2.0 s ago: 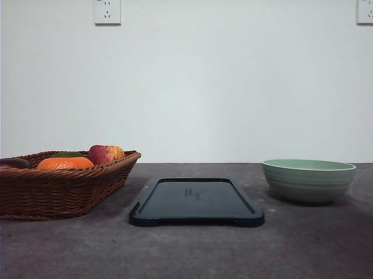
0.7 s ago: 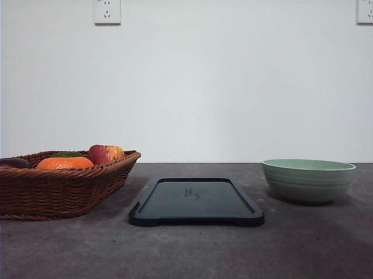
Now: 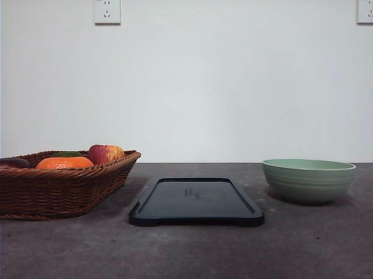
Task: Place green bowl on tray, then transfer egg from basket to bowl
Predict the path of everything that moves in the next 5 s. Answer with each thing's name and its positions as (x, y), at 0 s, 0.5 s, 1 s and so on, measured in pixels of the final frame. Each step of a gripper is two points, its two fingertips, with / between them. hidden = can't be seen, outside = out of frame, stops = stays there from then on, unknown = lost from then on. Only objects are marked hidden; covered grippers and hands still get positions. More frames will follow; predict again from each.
green bowl: (309, 181) (309, 181) (309, 181) (309, 181) (309, 181) (309, 181) (313, 179) (269, 170) (226, 161) (199, 161) (195, 174)
robot's left gripper: outside (11, 62)/(11, 62) (1, 65)/(21, 59) stops
robot's right gripper: outside (372, 83)/outside (370, 86)/outside (360, 100)/outside (346, 150)/(367, 154) (344, 175)/(356, 176) (350, 176)/(350, 176) (317, 122)/(317, 122) (245, 120)/(245, 120) (229, 158)/(230, 158) (221, 169)/(229, 171)

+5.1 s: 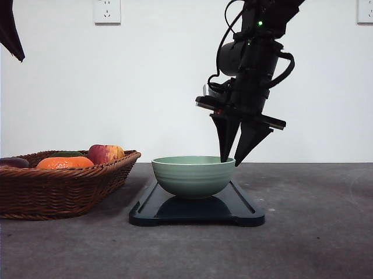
robot's left gripper: (2, 65)/(21, 59) outside/(18, 62) outside/(16, 64) outside/(16, 64) (11, 97)/(36, 89) (43, 137)/(67, 132) (55, 166)/(78, 163) (53, 181)/(76, 179) (57, 181)/(70, 180) (55, 157)/(67, 155) (112, 87)/(123, 83)
robot's right gripper: (219, 167)/(230, 170) (222, 133)/(232, 135) (246, 126)/(257, 129) (299, 124)/(311, 128) (301, 115)/(313, 119) (303, 116)/(315, 121) (304, 117)/(316, 122) stops

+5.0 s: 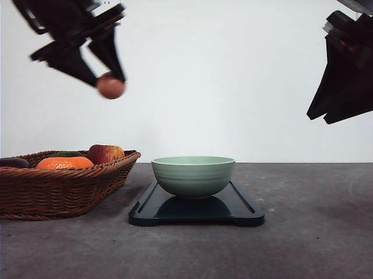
brown egg: (111, 85) (179, 100) (194, 146) (192, 170) (193, 171) (193, 171) hidden hidden hidden hidden hidden
robot's left gripper: (112, 87)/(123, 83) (180, 98)/(191, 94) (196, 145)/(208, 143) (195, 171)/(206, 170) (195, 173)/(207, 172) (195, 173)/(207, 172) (193, 180)/(210, 179) (193, 159)/(212, 158) (181, 102)/(199, 97) (90, 107)/(109, 103) (5, 110)/(28, 102)

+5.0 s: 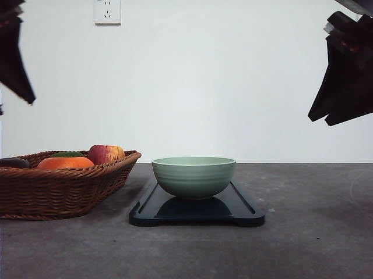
robot's left gripper: (5, 110)/(28, 102) (3, 104)/(3, 104) (3, 104)/(3, 104) outside outside outside stops
robot's right gripper: (307, 120)/(319, 124) (312, 122)/(312, 122) (307, 119)/(308, 120) (307, 119)/(308, 120) (307, 119)/(308, 120) (307, 119)/(308, 120) (307, 119)/(308, 120) (368, 92)/(369, 92) outside outside outside

